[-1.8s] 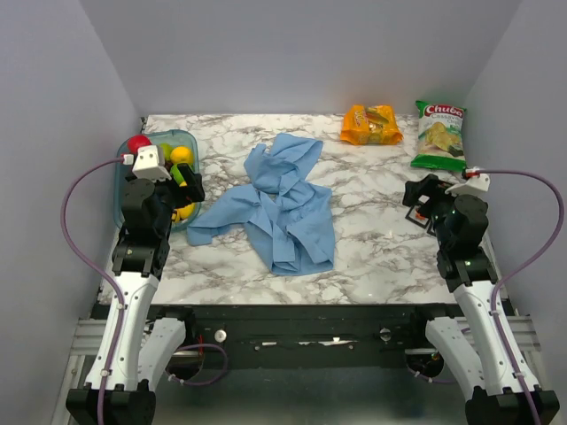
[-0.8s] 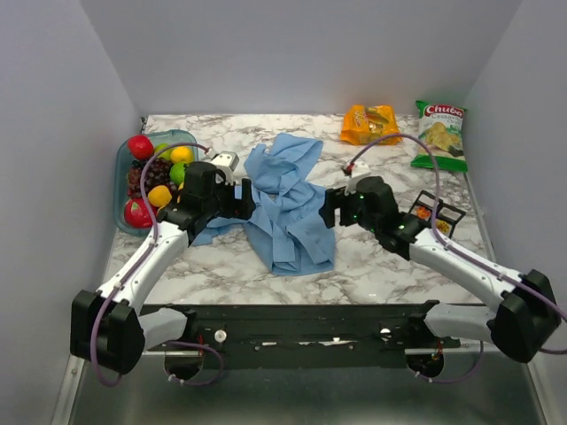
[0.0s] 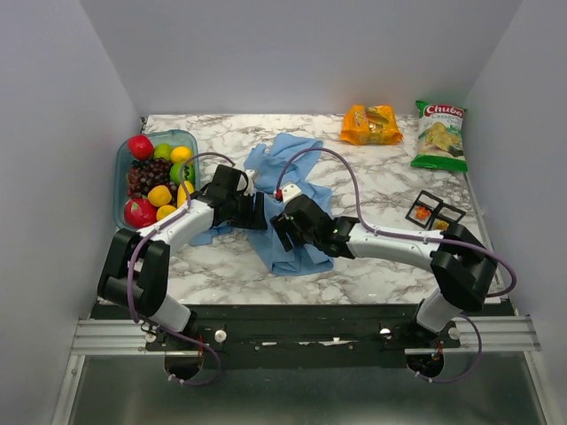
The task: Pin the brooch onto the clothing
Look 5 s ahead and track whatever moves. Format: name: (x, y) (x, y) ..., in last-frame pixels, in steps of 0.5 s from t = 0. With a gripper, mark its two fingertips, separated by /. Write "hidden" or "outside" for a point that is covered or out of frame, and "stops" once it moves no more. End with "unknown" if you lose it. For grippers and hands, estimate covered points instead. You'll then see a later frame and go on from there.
blue button-up shirt: (276, 205) (279, 203) (288, 205) (302, 212) (302, 214) (301, 217) (297, 216) stops
robot's left gripper: (250, 225)/(267, 227) (262, 225)/(262, 225) (270, 223)/(270, 223) (261, 213)/(288, 226) (286, 190)/(311, 202) (289, 163)/(289, 163) (268, 160)/(268, 160) (264, 163)/(264, 163) (262, 162)/(262, 162) (259, 162)/(259, 162) (256, 162)/(256, 162)
robot's right gripper: (281, 236)/(299, 223) (300, 223)/(300, 223) (336, 159)/(336, 159) (322, 142)/(322, 142) (319, 152)/(319, 152) (314, 170)/(326, 164) (320, 236)/(343, 221) (302, 251)/(322, 238) (305, 245)/(319, 236) (318, 236)/(319, 235) (315, 228)/(315, 228)

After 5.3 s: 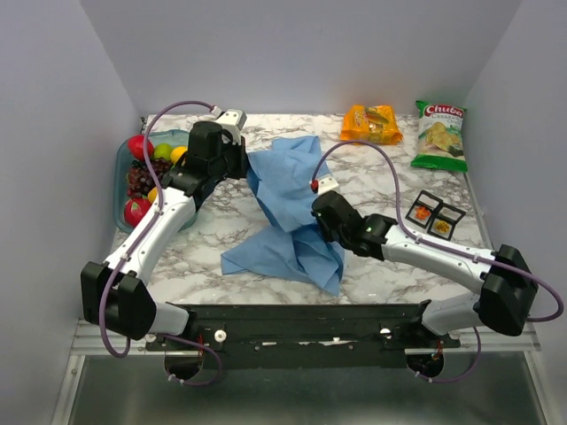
blue button-up shirt: (292, 215) (293, 179) (300, 161) (320, 173) (326, 171) (320, 186) (317, 198) (330, 207) stops
robot's left gripper: (250, 162)/(250, 162) (228, 118)/(228, 118) (215, 94)/(215, 94) (232, 86)/(232, 86) (200, 100)/(200, 100) (214, 89)/(214, 89) (238, 93)/(245, 97) (236, 133)/(261, 141) (233, 171)/(260, 173) (222, 236)/(247, 234) (220, 233)/(245, 230)
robot's right gripper: (325, 223)/(325, 223) (373, 128)/(373, 128) (421, 81)/(421, 81) (430, 71)/(430, 71) (450, 87)/(450, 87) (456, 64)/(456, 64) (367, 75)/(367, 75) (339, 139)/(363, 132) (295, 208)/(316, 197) (263, 275)/(281, 258) (262, 281)/(274, 269)

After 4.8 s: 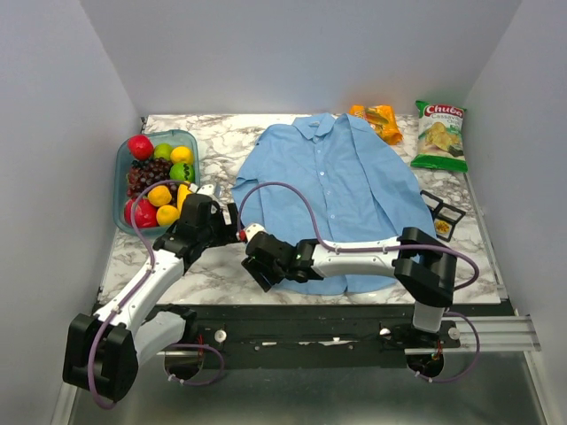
robot's left gripper: (222, 234)/(246, 230) (219, 236)/(245, 232) (217, 239)/(242, 234) (213, 243)/(238, 236) (228, 256)/(248, 249) (241, 259)/(256, 253) (257, 257)/(260, 256) (250, 251)/(250, 251) (224, 245)/(224, 245) (215, 249)/(236, 239) (222, 245)/(246, 236)
robot's right gripper: (260, 280)/(274, 266) (259, 286)/(271, 273) (259, 286)/(267, 277) (264, 278)/(264, 278) (275, 269)/(275, 269) (274, 267)/(274, 267) (275, 269)/(275, 269) (276, 271)/(276, 271) (262, 276)/(266, 273) (258, 284)/(273, 273) (270, 278)/(270, 278)

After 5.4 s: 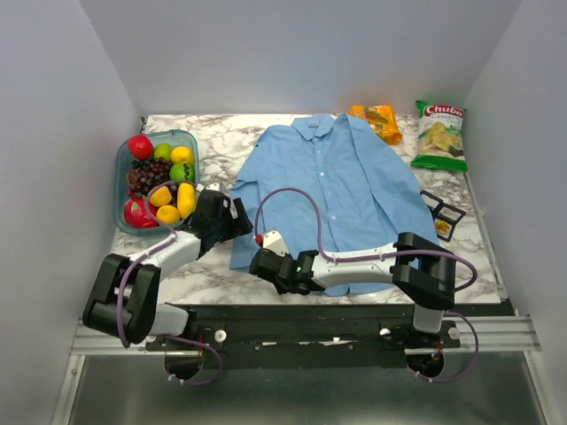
teal tray of fruit: (157, 182) (157, 182) (157, 182) (157, 182) (157, 182) (157, 182) (157, 182) (156, 183) (151, 184) (146, 185) (145, 186)
robot's left gripper: (227, 232)/(251, 225) (245, 209)/(245, 209) (222, 182)/(222, 182) (221, 226)/(221, 226) (243, 239)/(250, 245) (229, 207)/(252, 215) (224, 200)/(237, 201) (217, 202)/(228, 202) (199, 203)/(211, 203) (193, 203)/(208, 203) (222, 204)/(236, 204)

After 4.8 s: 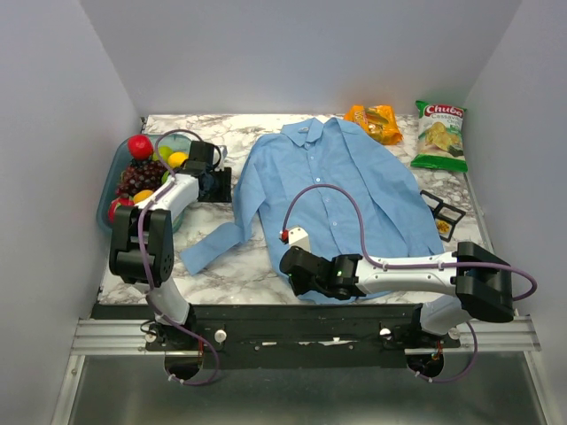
blue button-up shirt: (330, 212) (330, 212) (327, 213) (316, 216) (304, 224) (293, 230) (293, 230) (292, 230) (288, 228) (282, 226) (280, 224)
robot's left gripper: (215, 200)/(230, 200) (235, 202)/(242, 202) (220, 197)/(220, 197) (197, 171)/(197, 171) (193, 164)/(215, 168) (204, 158)/(229, 160) (254, 170)/(277, 176) (278, 179)/(298, 185) (263, 184)/(276, 186) (257, 182)/(268, 185) (245, 180)/(257, 183)
robot's right gripper: (290, 279)/(290, 279) (290, 279)/(290, 279) (290, 280)/(290, 280) (281, 281)/(281, 281) (238, 287)/(238, 287) (222, 287)/(241, 268) (346, 227)/(372, 227) (359, 229)/(384, 226) (380, 233)/(380, 233) (373, 209)/(373, 209) (384, 197)/(384, 197)

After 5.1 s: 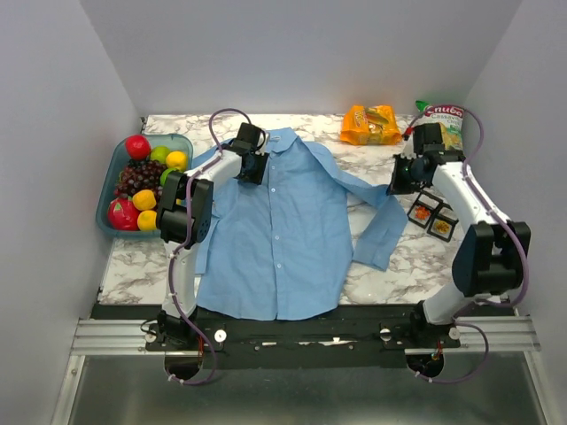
robot's left gripper: (245, 180)/(257, 183) (243, 179)/(255, 182) (241, 178)/(253, 182) (244, 169)/(266, 177) (242, 152)/(269, 160) (235, 167)/(263, 176) (228, 162)/(256, 169) (224, 158)/(253, 165) (225, 158)/(253, 165) (226, 159)/(254, 165) (240, 164)/(267, 172)
robot's right gripper: (388, 193)/(388, 193) (407, 160)/(407, 160) (415, 156)/(415, 156) (403, 152)/(420, 161) (367, 192)/(384, 192) (369, 204)/(387, 203) (372, 208)/(385, 206) (373, 211)/(373, 211) (396, 140)/(396, 140) (446, 156)/(446, 156) (446, 165)/(470, 169)

